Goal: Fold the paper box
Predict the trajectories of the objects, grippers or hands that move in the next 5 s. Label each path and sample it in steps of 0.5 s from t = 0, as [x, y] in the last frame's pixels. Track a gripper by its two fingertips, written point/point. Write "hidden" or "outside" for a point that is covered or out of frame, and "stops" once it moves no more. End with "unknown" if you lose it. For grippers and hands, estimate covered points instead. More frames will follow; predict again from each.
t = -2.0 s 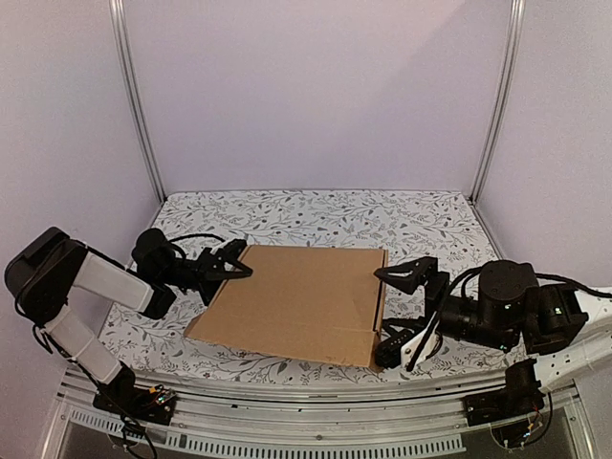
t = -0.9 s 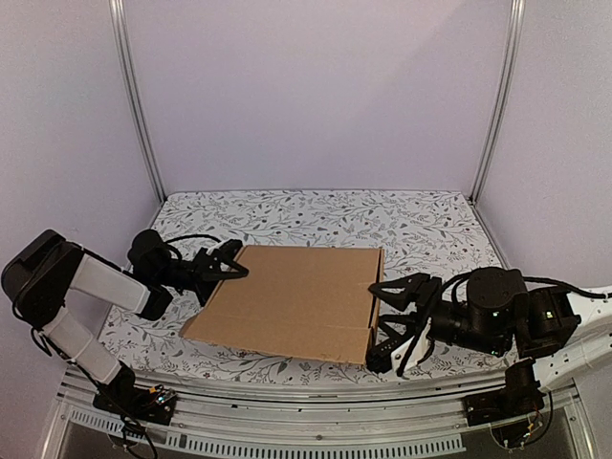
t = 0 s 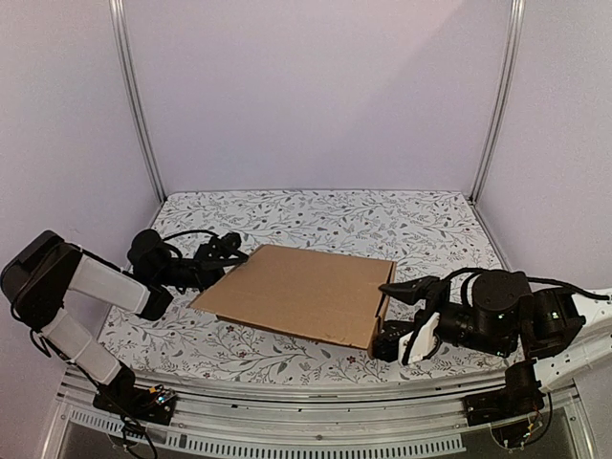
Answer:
brown cardboard box: [301, 296] [312, 291] [309, 280] [298, 280] [286, 283] [289, 295] [290, 295] [290, 292] [290, 290] [291, 287] [291, 283]
robot's left gripper: [257, 292]/[247, 258] [252, 280]/[241, 252] [208, 257]/[218, 243] [192, 262]/[209, 255] [192, 254]/[209, 249] [199, 259]/[221, 255] [208, 257]/[218, 257] [217, 257]/[218, 257] [224, 250]/[224, 250] [226, 248]/[226, 248] [227, 243]/[227, 243]
robot's right gripper: [379, 321]/[380, 288] [389, 320]/[392, 286] [384, 319]/[390, 285] [364, 301]/[369, 271] [347, 312]/[348, 286] [350, 324]/[351, 300] stops

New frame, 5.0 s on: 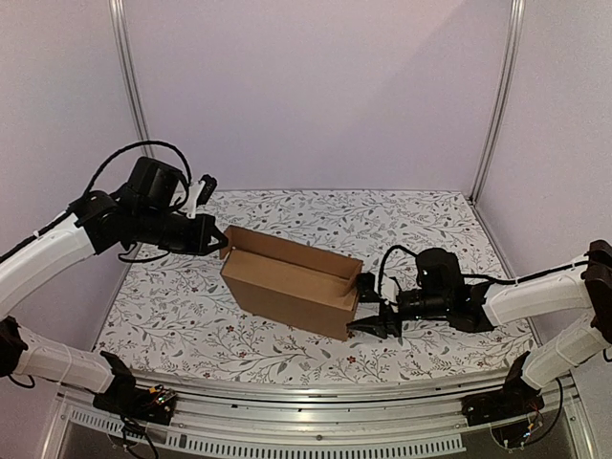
brown cardboard box: [291, 283] [290, 284] [288, 287] [287, 288] [288, 289] [289, 288] [291, 287] [292, 285] [291, 278] [290, 272] [290, 269]
robot's left gripper: [227, 243]/[227, 243] [229, 246]/[229, 246] [223, 253]/[223, 253] [222, 256]/[222, 256] [224, 259]/[224, 259] [224, 266]/[225, 266] stops
robot's right gripper: [348, 325]/[351, 300] [348, 326]/[352, 300] [347, 324]/[350, 299] [346, 323]/[350, 299] [345, 321]/[350, 298] [345, 320]/[350, 298] [348, 313]/[361, 278] [360, 279]/[384, 256] [338, 257]/[365, 242] [341, 249]/[359, 245] [348, 243]/[354, 242]

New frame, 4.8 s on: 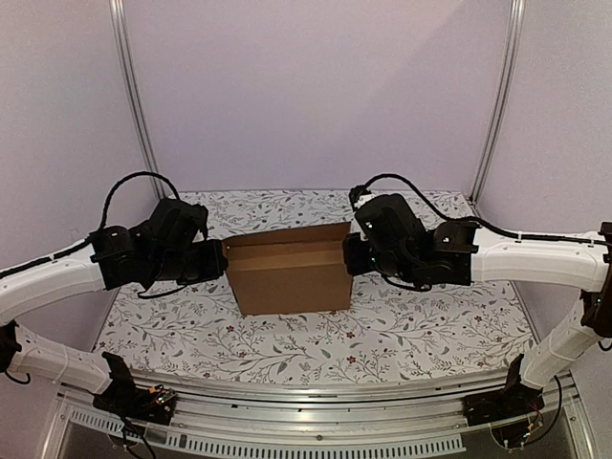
robot's left gripper: [227, 265]/[227, 265] [228, 265]/[228, 265] [229, 265]/[229, 265] [229, 265]/[229, 265] [229, 264]/[229, 264] [229, 264]/[229, 264] [229, 264]/[229, 264] [228, 264]/[228, 264] [228, 264]/[232, 263] [219, 273]/[237, 271] [208, 251]/[217, 249]
robot's right gripper: [345, 244]/[355, 242] [352, 241]/[354, 241] [355, 242]/[356, 242] [355, 253]/[356, 253] [350, 253]/[368, 249] [345, 234]/[363, 232] [342, 242]/[353, 240] [350, 240]/[351, 240] [350, 248]/[351, 248] stops

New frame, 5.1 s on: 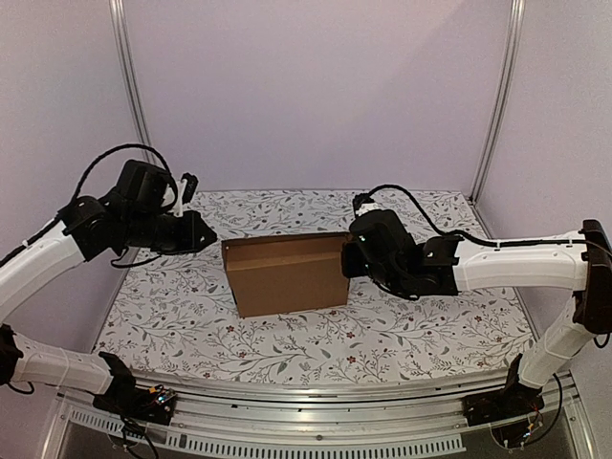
brown cardboard box: [287, 273] [287, 279] [286, 287] [284, 285] [283, 285] [283, 286] [281, 289] [275, 296] stops
robot's left gripper: [212, 239]/[216, 238] [234, 233]/[234, 233] [230, 271]/[230, 271] [229, 229]/[229, 229] [265, 242]/[265, 242] [279, 248]/[279, 248] [280, 251]/[280, 251] [274, 252]/[274, 252] [264, 248]/[264, 248] [247, 247]/[247, 247] [242, 257]/[242, 257]
robot's right gripper: [349, 248]/[349, 248] [349, 248]/[349, 247] [344, 246]/[345, 246] [343, 246]/[343, 246] [341, 247]/[342, 247] [341, 247]/[342, 247] [338, 248]/[344, 247] [333, 254]/[352, 248] [330, 250]/[346, 243] [294, 217]/[294, 216] [269, 237]/[269, 237]

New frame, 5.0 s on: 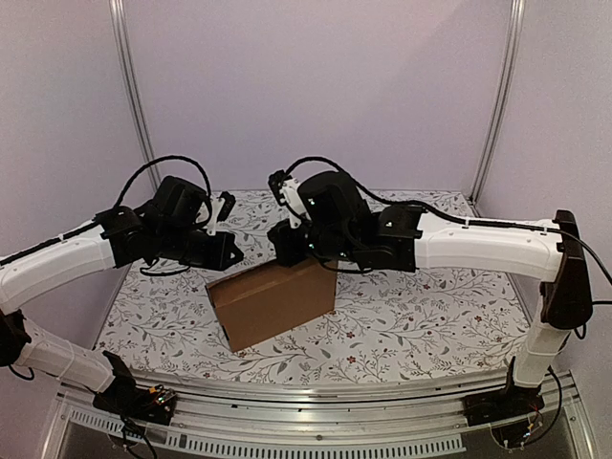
robot's left gripper: [242, 257]/[242, 257] [242, 257]/[242, 257] [255, 251]/[255, 251] [261, 273]/[261, 273] [262, 270]/[262, 270] [262, 270]/[262, 270] [262, 271]/[262, 271] [261, 271]/[261, 271] [261, 270]/[261, 270] [245, 264]/[248, 265] [224, 267]/[224, 267]
robot's right gripper: [269, 236]/[270, 235] [275, 261]/[275, 261] [279, 267]/[280, 266] [280, 266]/[280, 266] [313, 242]/[314, 242] [329, 234]/[330, 234] [329, 247]/[329, 247] [311, 256]/[312, 256] [302, 264]/[302, 264] stops

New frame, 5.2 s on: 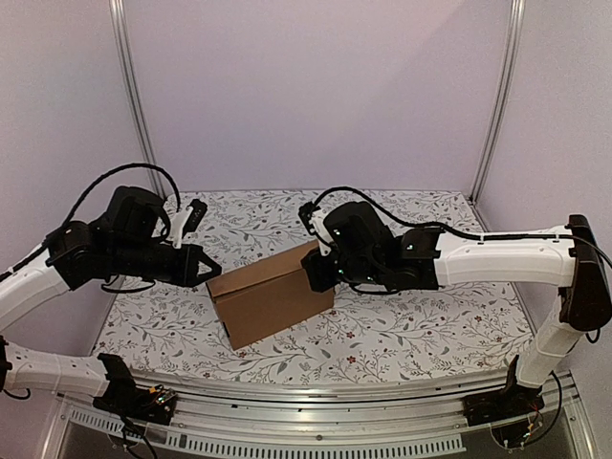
brown cardboard box: [274, 294] [274, 294] [274, 293] [274, 293] [274, 293] [274, 291] [274, 291] [274, 291] [271, 289] [280, 288] [298, 293]
robot's left gripper: [221, 272]/[221, 272] [224, 289]/[224, 289] [223, 281]/[223, 281] [226, 248]/[226, 248] [241, 262]/[241, 262] [250, 267]/[250, 267] [251, 270]/[251, 270] [253, 270]/[253, 270] [254, 271]/[254, 271] [269, 268]/[269, 268] [287, 267]/[287, 267]
robot's right gripper: [304, 263]/[305, 263] [304, 262]/[304, 262] [305, 260]/[305, 260] [328, 262]/[329, 262] [328, 290]/[328, 290] [304, 261]/[304, 261] [308, 267]/[309, 267] [307, 295]/[307, 296] [294, 306]/[295, 306] [287, 306]/[288, 306] [323, 296]/[323, 296]

